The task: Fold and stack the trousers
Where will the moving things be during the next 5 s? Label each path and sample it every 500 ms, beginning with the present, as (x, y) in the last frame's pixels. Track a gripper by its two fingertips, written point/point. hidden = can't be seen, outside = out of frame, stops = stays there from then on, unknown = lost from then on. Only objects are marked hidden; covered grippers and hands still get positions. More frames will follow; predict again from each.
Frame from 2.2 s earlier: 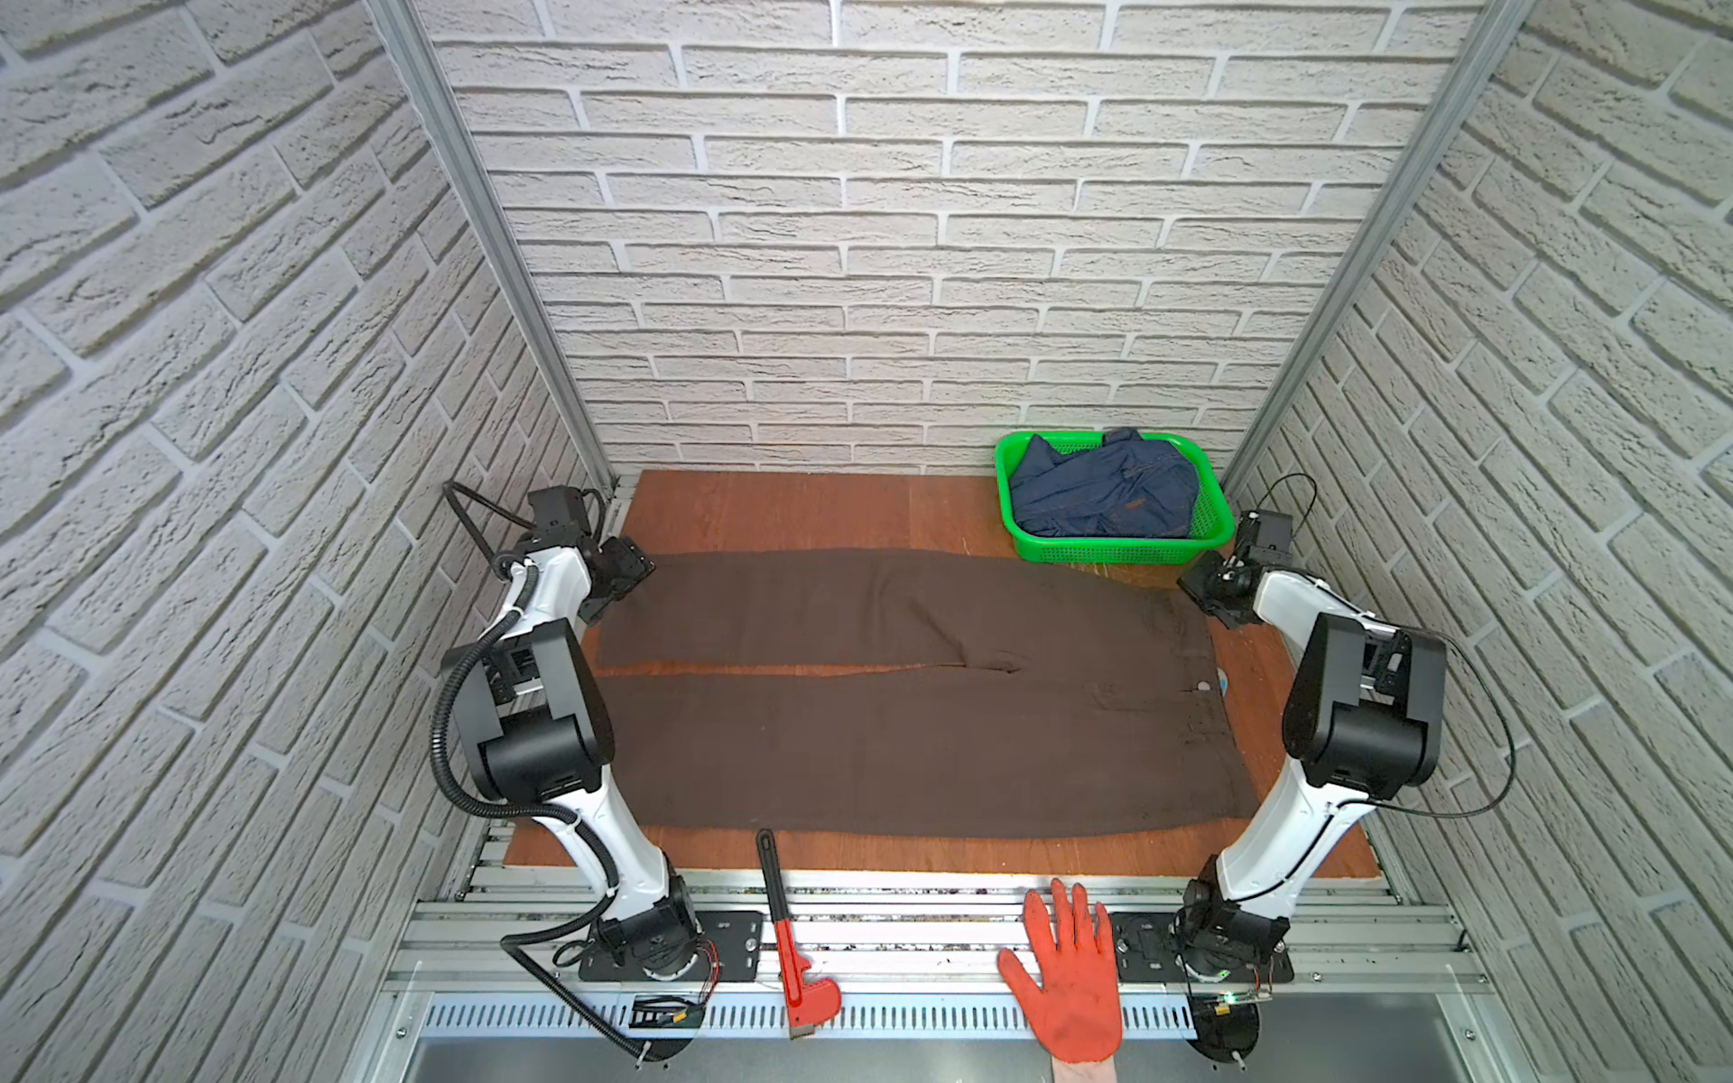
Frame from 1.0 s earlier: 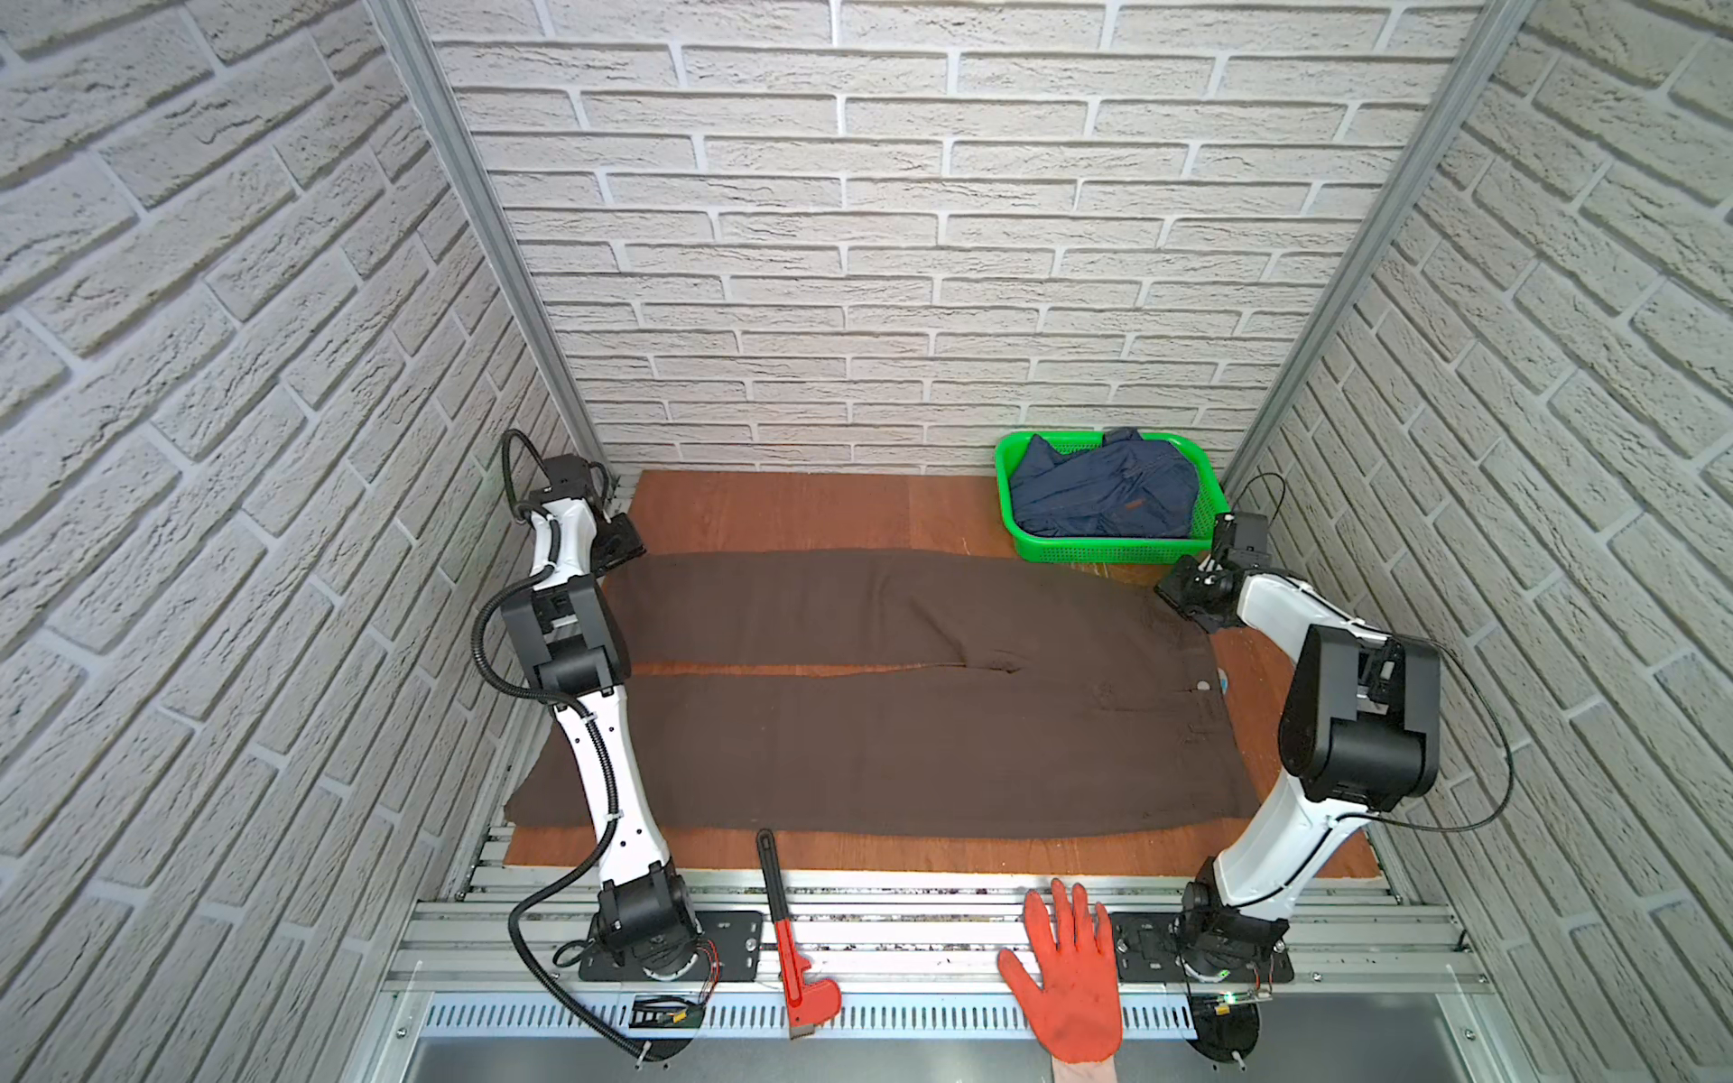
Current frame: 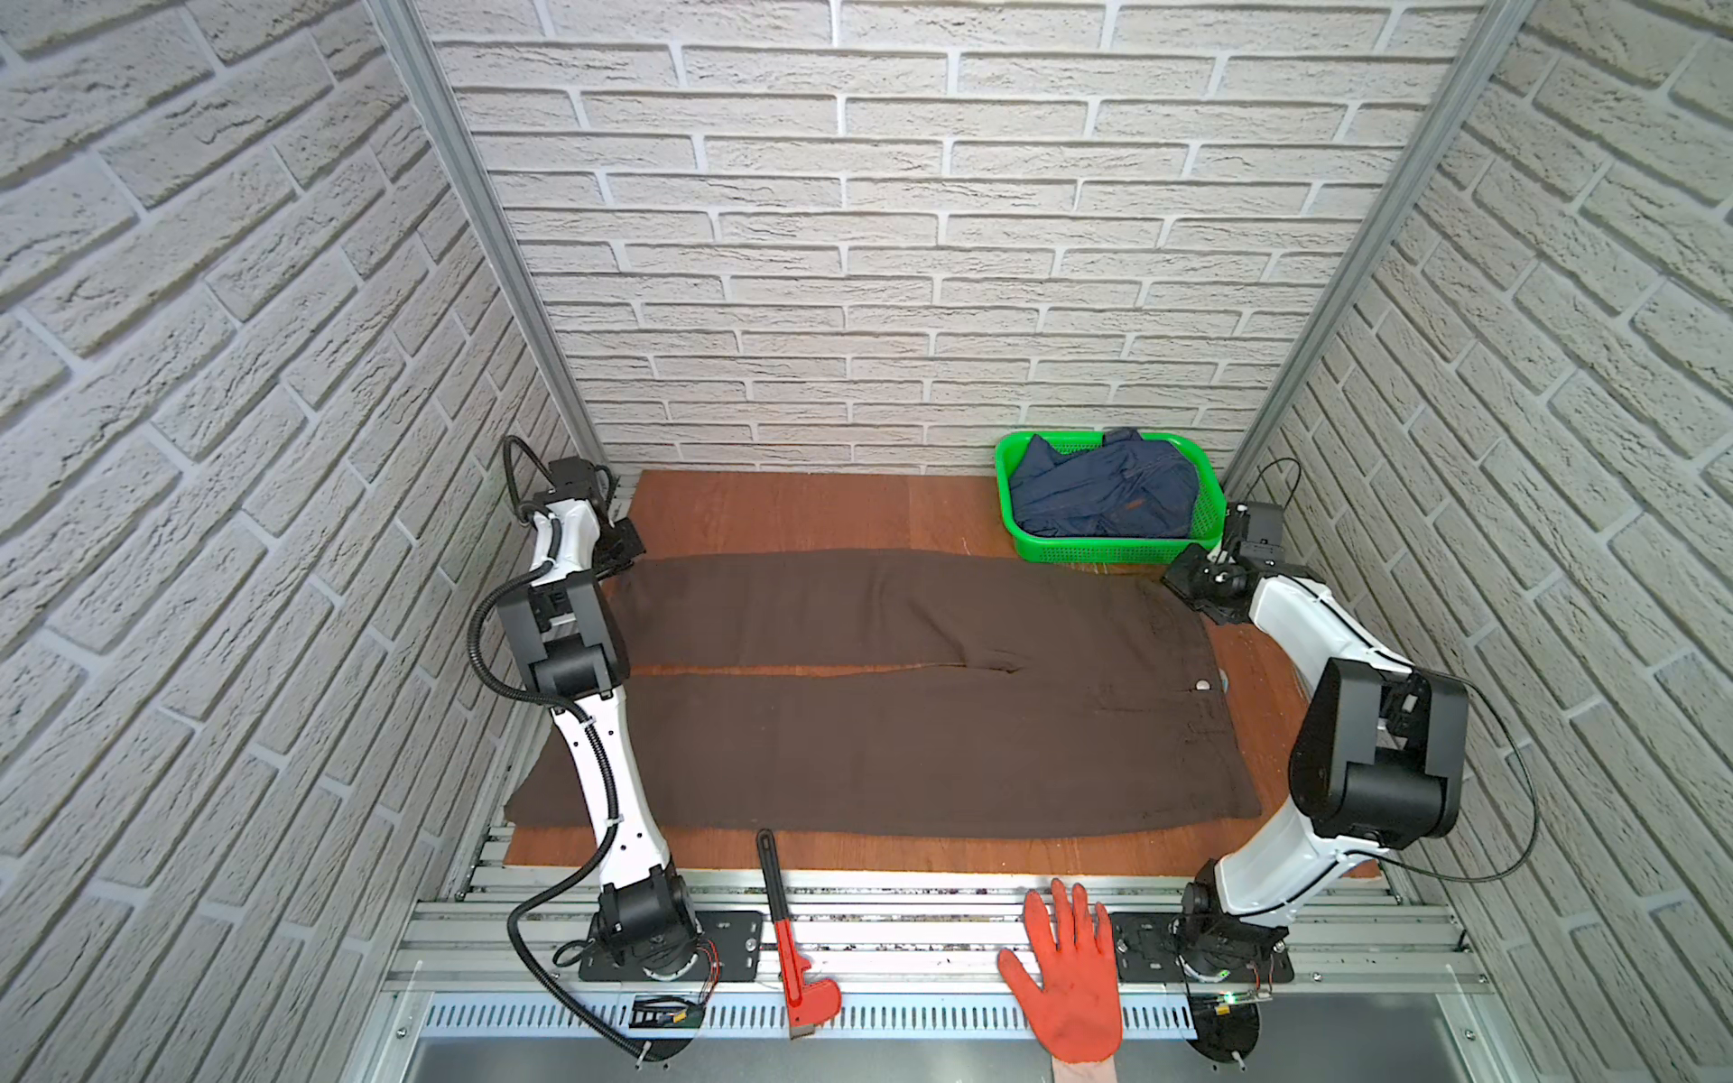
brown trousers: (902, 696) (895, 688) (892, 680) (895, 664) (907, 604) (905, 634) (887, 680) (883, 692) (884, 702) (885, 707) (889, 671)
left gripper: (639, 550)/(639, 558) (591, 541)/(591, 551) (560, 529)/(560, 540) (563, 503)/(563, 514) (582, 436)/(582, 447) (587, 506)/(587, 517) (556, 599)/(556, 610) (571, 677)/(571, 688) (564, 712)/(564, 723) (567, 736)/(567, 747) (530, 662)/(530, 673)
right gripper: (1167, 574)/(1173, 585) (1195, 582)/(1201, 593) (1217, 576)/(1222, 587) (1223, 543)/(1228, 554) (1215, 486)/(1220, 497) (1212, 518)/(1217, 529) (1227, 564)/(1233, 575) (1231, 606)/(1236, 617) (1241, 625)/(1246, 635) (1240, 633)/(1246, 643) (1212, 530)/(1217, 541)

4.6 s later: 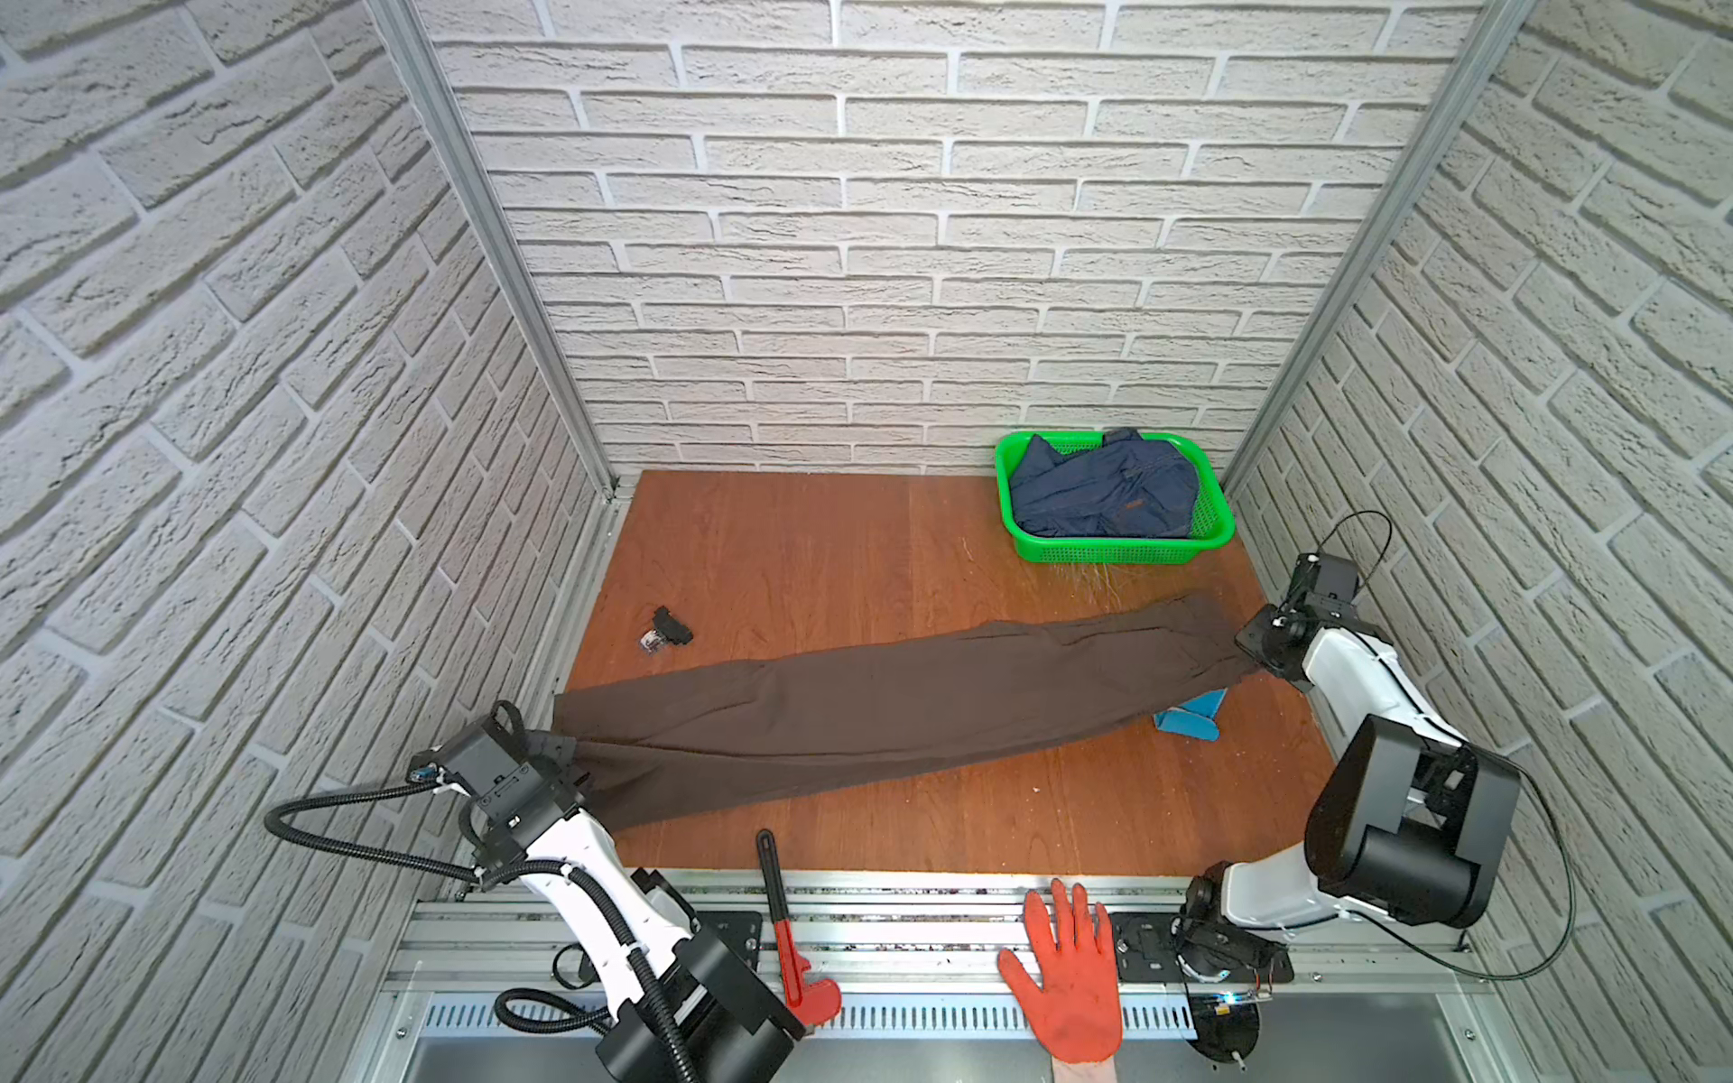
brown trousers: (885, 707) (891, 658) (889, 685) (888, 696) stops
left gripper: (571, 742)/(571, 753) (515, 634)/(515, 644) (547, 688)/(547, 699) (573, 740)/(573, 751) (585, 769)/(585, 780) (588, 776)/(588, 787) (588, 779)/(588, 790) (594, 736)/(590, 757) (605, 693)/(596, 723) (623, 694)/(611, 726) (641, 696)/(625, 728)
right gripper: (1238, 634)/(1243, 644) (1202, 493)/(1208, 504) (1206, 551)/(1212, 562) (1209, 590)/(1215, 601) (1215, 611)/(1221, 622) (1217, 623)/(1223, 634) (1221, 634)/(1227, 644) (1189, 628)/(1202, 646) (1139, 622)/(1161, 645) (1064, 632)/(1090, 650) (990, 642)/(1019, 654)

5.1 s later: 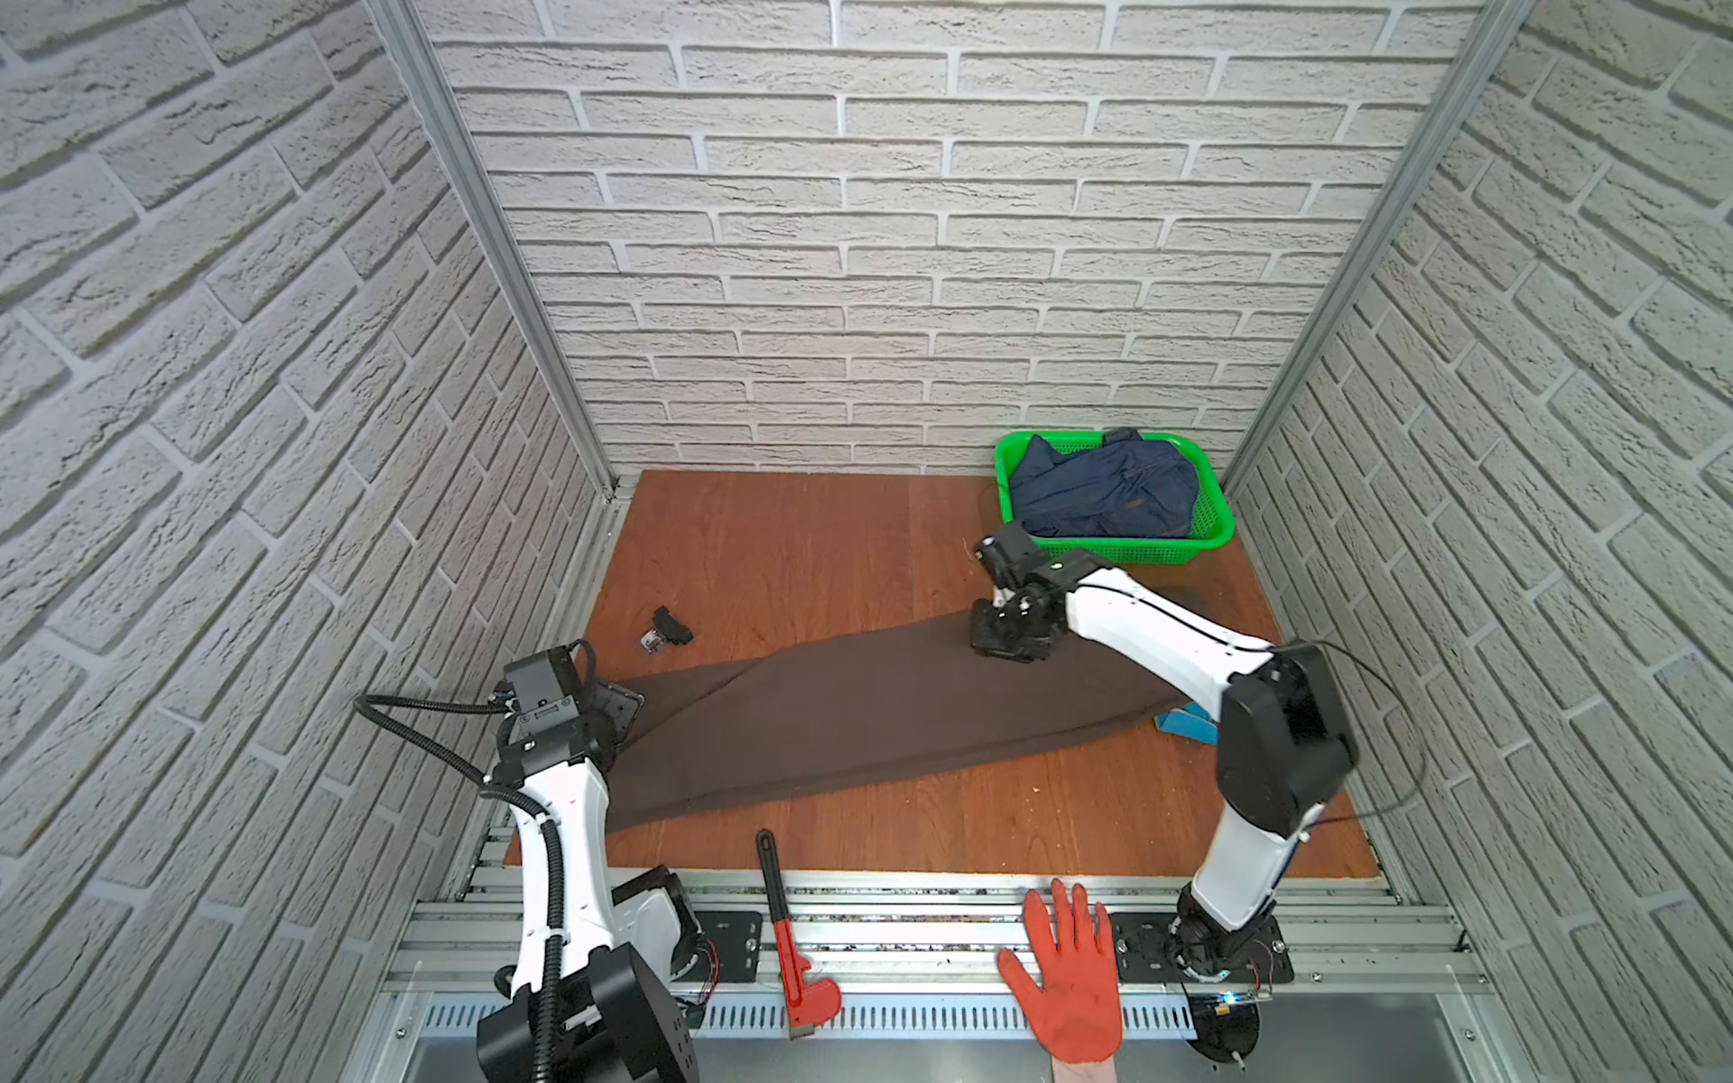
left gripper: (645, 696)/(628, 728) (633, 702)/(621, 728) (614, 701)/(604, 730) (598, 711)/(589, 738) (595, 713)/(584, 735) (599, 700)/(589, 720) (601, 704)/(593, 720) (585, 682)/(580, 693) (587, 664)/(576, 680) (623, 676)/(608, 695) (674, 707)/(659, 725)
right gripper: (975, 644)/(1005, 655) (950, 656)/(978, 667) (946, 651)/(973, 663) (946, 654)/(974, 665) (941, 666)/(968, 674) (940, 671)/(967, 678) (942, 677)/(969, 682) (942, 680)/(969, 685) (946, 683)/(973, 688) (959, 662)/(977, 674) (997, 629)/(1004, 649)

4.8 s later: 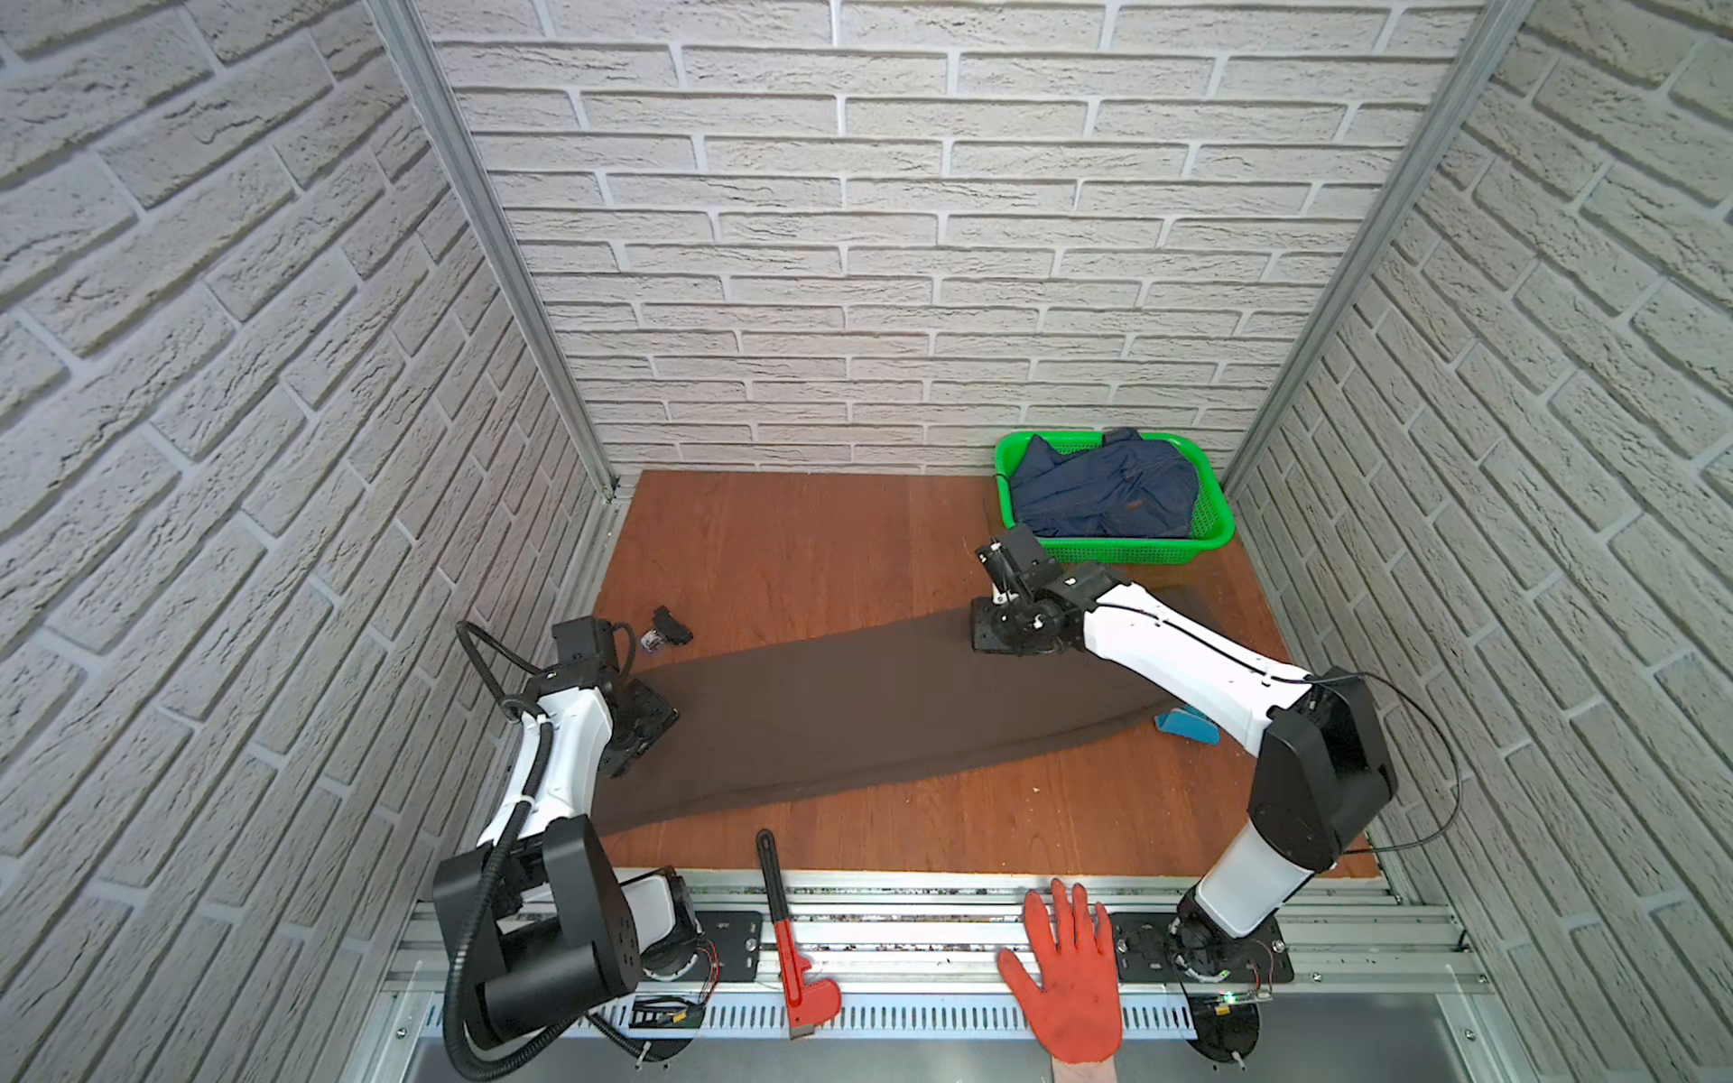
small black tool: (666, 628) (667, 624) (669, 620) (684, 605) (696, 593) stops
left gripper: (677, 712)/(661, 731) (669, 700)/(657, 716) (661, 688)/(653, 701) (670, 674)/(662, 688) (670, 642)/(659, 658) (647, 623)/(630, 645) (619, 651)/(609, 672) (601, 666)/(607, 688) (598, 680)/(607, 704) (596, 688)/(601, 701) (598, 669)/(602, 682)
right gripper: (975, 628)/(980, 650) (1032, 631)/(1041, 647) (1088, 634)/(1102, 644) (1114, 644)/(1128, 655) (1126, 649)/(1141, 661) (1089, 649)/(1106, 664) (1022, 663)/(1043, 676) (999, 688)/(1024, 696) stops

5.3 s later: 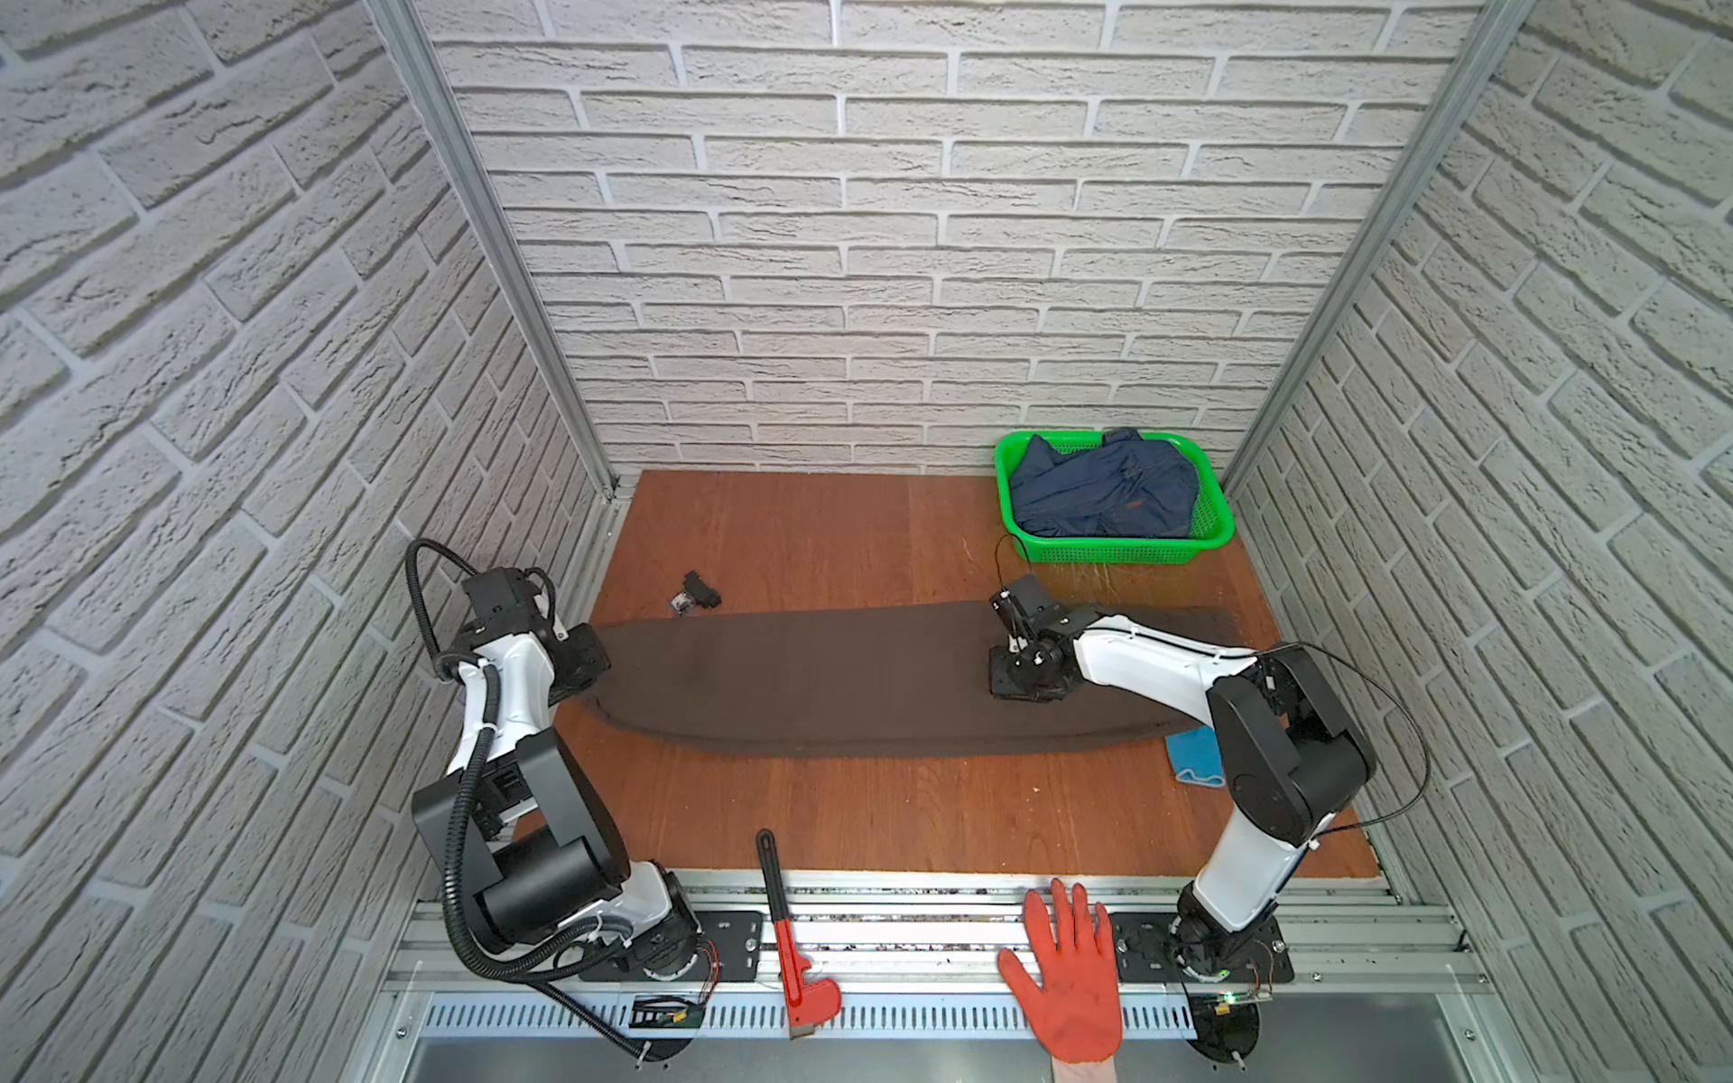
brown trousers: (910, 677) (937, 677) (964, 677) (979, 677) stops
left gripper: (601, 653)/(604, 666) (680, 634)/(680, 647) (809, 664)/(801, 672) (898, 693)/(887, 697) (927, 694)/(916, 697) (945, 704)/(934, 707) (954, 709)/(940, 712) (961, 712)/(945, 715) (902, 631)/(899, 666) (812, 658)/(815, 690) (796, 666)/(802, 696)
right gripper: (994, 690)/(1018, 699) (983, 685)/(1007, 693) (991, 675)/(1015, 683) (1016, 663)/(1038, 673) (1026, 663)/(1047, 671) (1031, 661)/(1052, 671) (1033, 662)/(1055, 671) (1034, 663)/(1056, 671) (1015, 669)/(1037, 680) (972, 693)/(996, 699) (967, 693)/(991, 699)

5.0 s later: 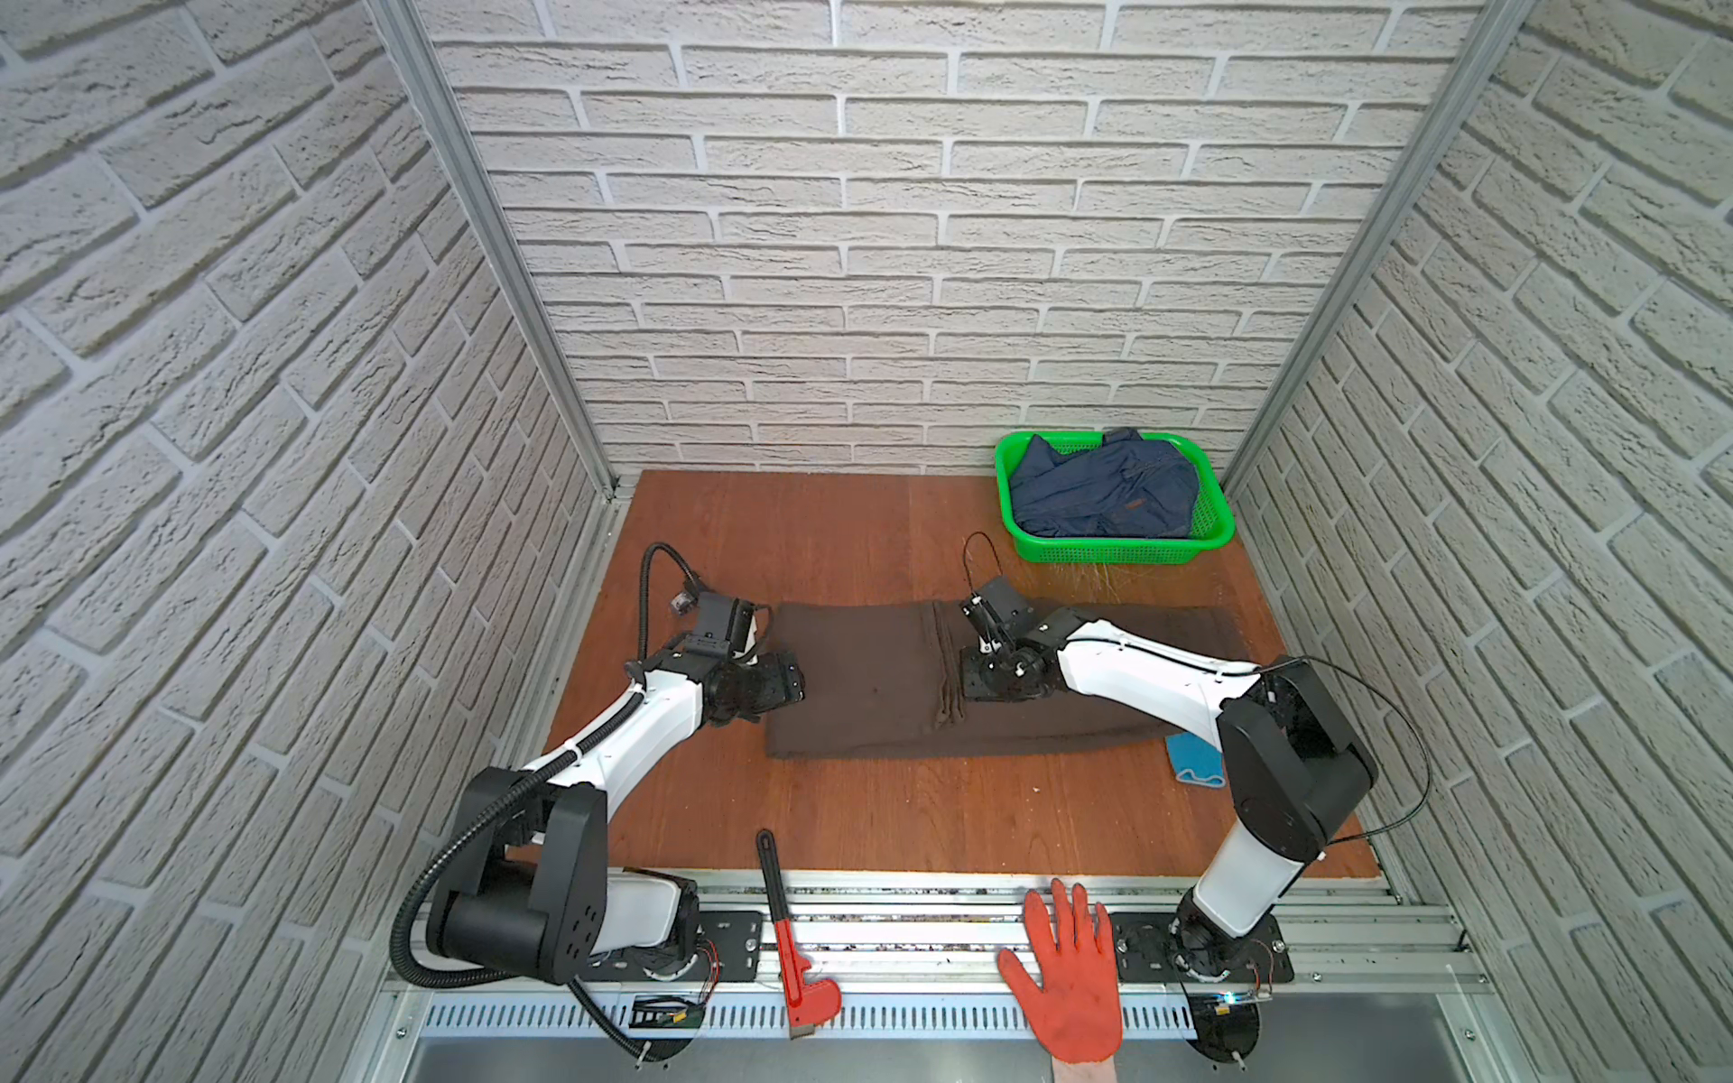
brown trousers: (988, 677) (988, 677) (988, 677) (988, 677) (988, 677) (1001, 677) (1007, 677) (1007, 677) (987, 677) (935, 678) (884, 679)
left gripper: (796, 666)/(802, 696) (802, 674)/(804, 696) (812, 661)/(812, 677) (815, 663)/(815, 680) (811, 668)/(811, 686) (807, 673)/(810, 692) (810, 676)/(813, 691) (815, 678)/(818, 691) (797, 680)/(799, 691) (752, 666)/(752, 678) (707, 653)/(705, 666)
right gripper: (967, 693)/(991, 699) (959, 693)/(983, 699) (956, 690)/(980, 696) (931, 677)/(953, 682) (934, 677)/(951, 682) (971, 675)/(987, 680) (989, 677)/(1005, 682) (1000, 671)/(1018, 678) (1016, 659)/(1034, 668) (1031, 647)/(1047, 659) (1047, 635)/(1059, 650)

